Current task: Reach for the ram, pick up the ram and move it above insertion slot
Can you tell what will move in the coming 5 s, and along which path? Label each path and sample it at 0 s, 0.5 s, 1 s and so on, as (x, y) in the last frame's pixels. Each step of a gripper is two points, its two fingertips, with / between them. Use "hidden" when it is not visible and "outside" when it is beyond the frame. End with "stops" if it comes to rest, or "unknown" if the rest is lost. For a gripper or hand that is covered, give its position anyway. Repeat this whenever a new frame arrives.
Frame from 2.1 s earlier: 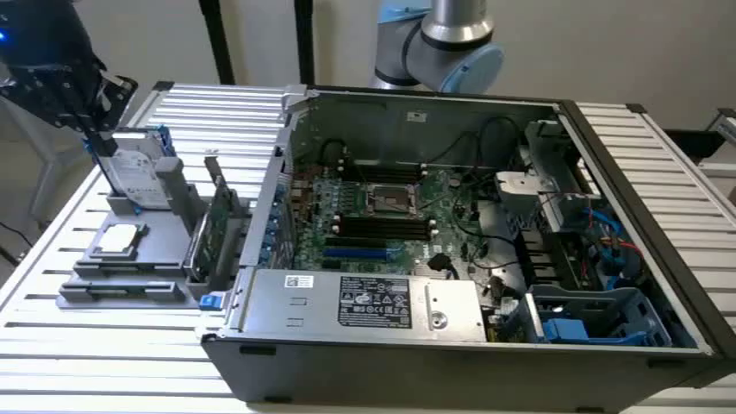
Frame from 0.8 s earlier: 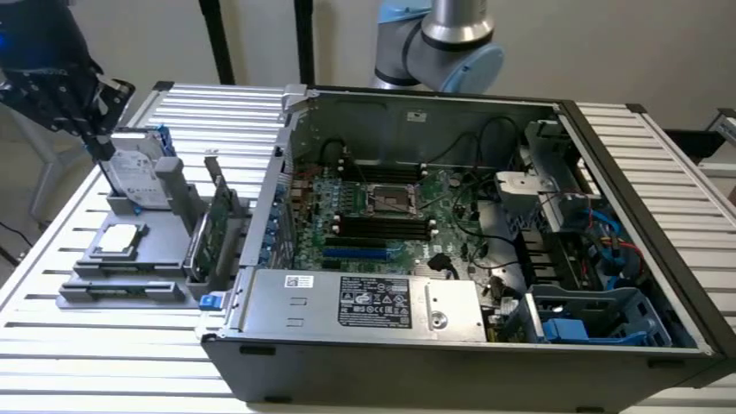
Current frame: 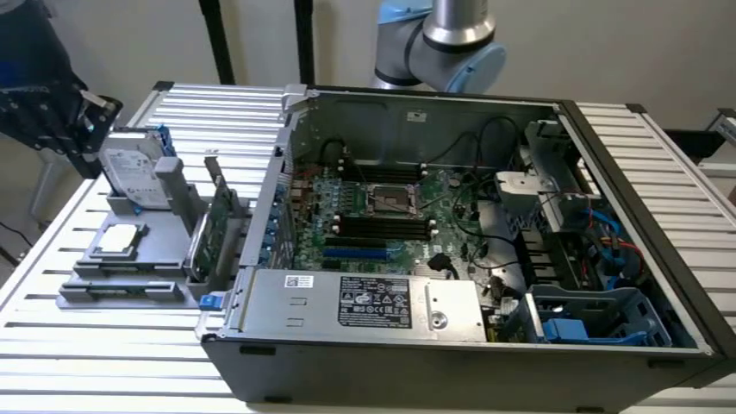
gripper: (98, 171)/(98, 171) (91, 182)/(90, 182) (84, 194)/(84, 194) (82, 203)/(81, 203) stops

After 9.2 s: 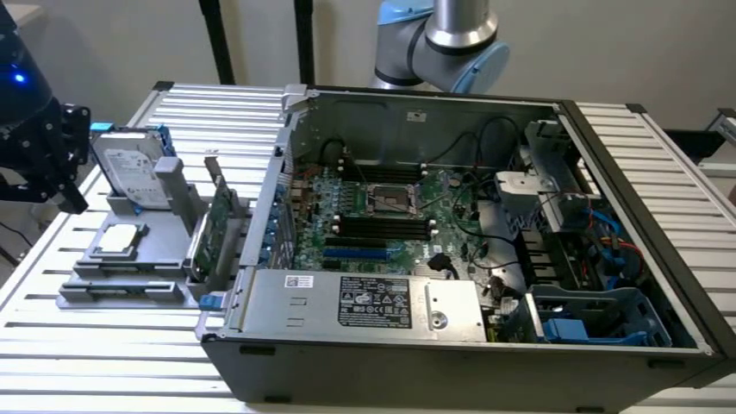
gripper: (78, 210)/(78, 211) (78, 211)/(78, 211) (78, 212)/(78, 212) (79, 213)/(79, 213) (80, 213)/(79, 214) (82, 209)/(77, 219) (86, 211)/(79, 225) (88, 216)/(81, 231) (89, 222)/(83, 237) (92, 228)/(85, 243) (94, 235)/(87, 250)

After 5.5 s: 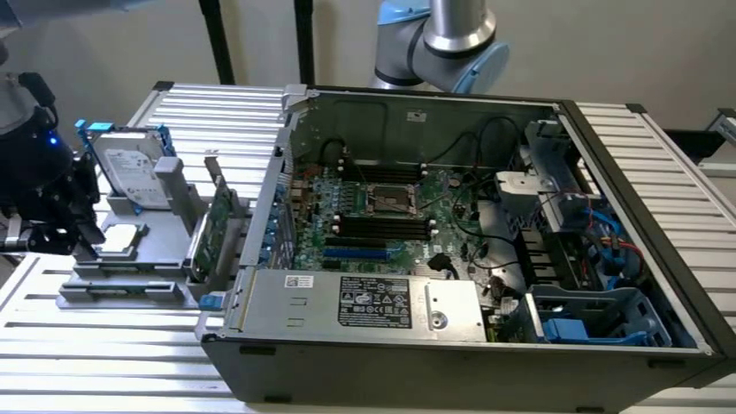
gripper: (96, 243)/(89, 258) (99, 250)/(92, 265) (101, 256)/(94, 271) (104, 261)/(98, 276) (107, 265)/(101, 280) (111, 270)/(104, 285) (114, 274)/(108, 289) (117, 278)/(111, 293) (120, 281)/(115, 295) (124, 283)/(118, 298) (126, 285)/(121, 300)

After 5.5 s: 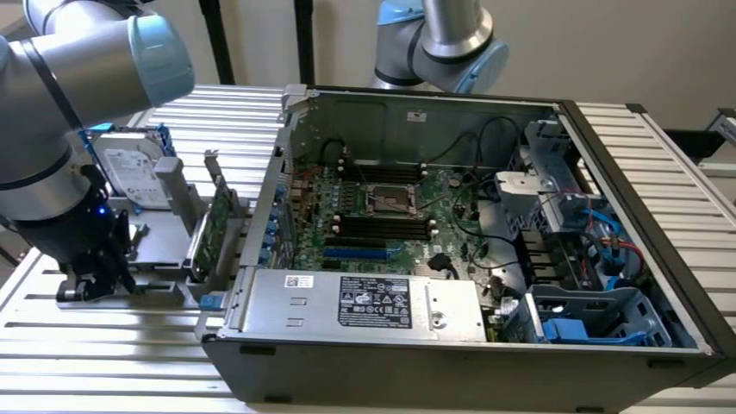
green RAM stick: (120, 290) (120, 290) (120, 290) (120, 290) (120, 290) (120, 289) (118, 287) (116, 285) (110, 278) (105, 272) (100, 263)
gripper: (127, 286)/(122, 299) (126, 291)/(125, 294) (126, 291)/(125, 294) (126, 291)/(125, 294) (126, 291)/(125, 294) (126, 291)/(125, 293) (125, 290)/(124, 293) (124, 288)/(123, 291) (121, 284)/(120, 287) (115, 277)/(114, 280) (109, 267)/(108, 269)

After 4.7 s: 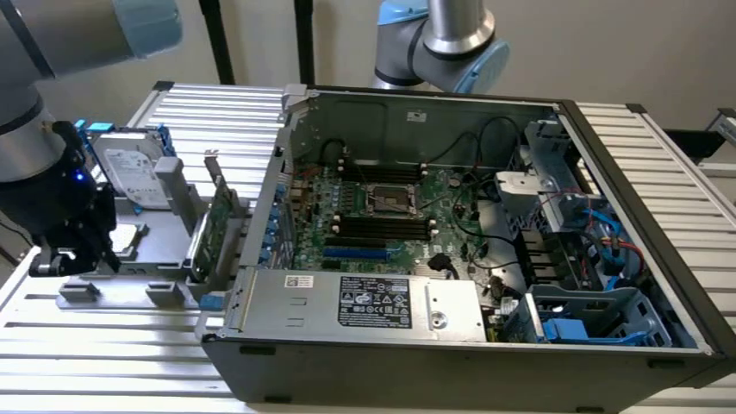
green RAM stick: (102, 269) (99, 259) (103, 248) (111, 236) (120, 223) (134, 209) (148, 197) (168, 189) (191, 183) (218, 179) (233, 176)
gripper: (113, 273)/(112, 276) (107, 262)/(106, 265) (106, 251)/(105, 253) (116, 239)/(115, 241) (128, 226)/(127, 228) (143, 212)/(142, 214) (159, 197)/(158, 199) (178, 187)/(177, 189) (202, 182)/(202, 184) (227, 177)/(226, 179) (252, 173)/(252, 175)

